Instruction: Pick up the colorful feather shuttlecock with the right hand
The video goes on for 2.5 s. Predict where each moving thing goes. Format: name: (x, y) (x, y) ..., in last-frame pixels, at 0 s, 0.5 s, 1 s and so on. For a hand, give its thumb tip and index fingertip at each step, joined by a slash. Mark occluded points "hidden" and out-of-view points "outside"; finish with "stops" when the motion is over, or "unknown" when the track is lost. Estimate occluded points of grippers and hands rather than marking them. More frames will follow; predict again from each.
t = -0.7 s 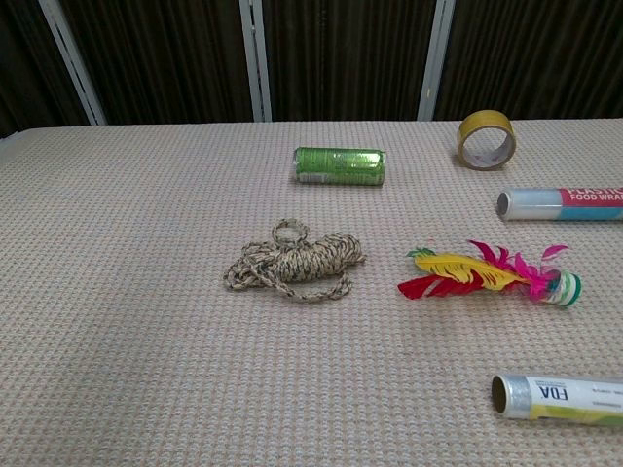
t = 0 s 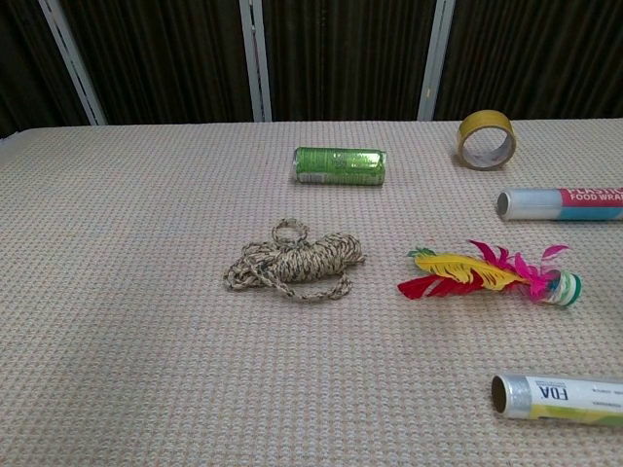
colorful feather shuttlecock: (492, 275) (492, 275) (491, 275) (498, 271) (543, 251) (619, 229)
right robot hand: outside (511, 317)/(456, 232) (478, 290)/(434, 227) (461, 286)/(447, 247) (490, 257)/(497, 236) outside

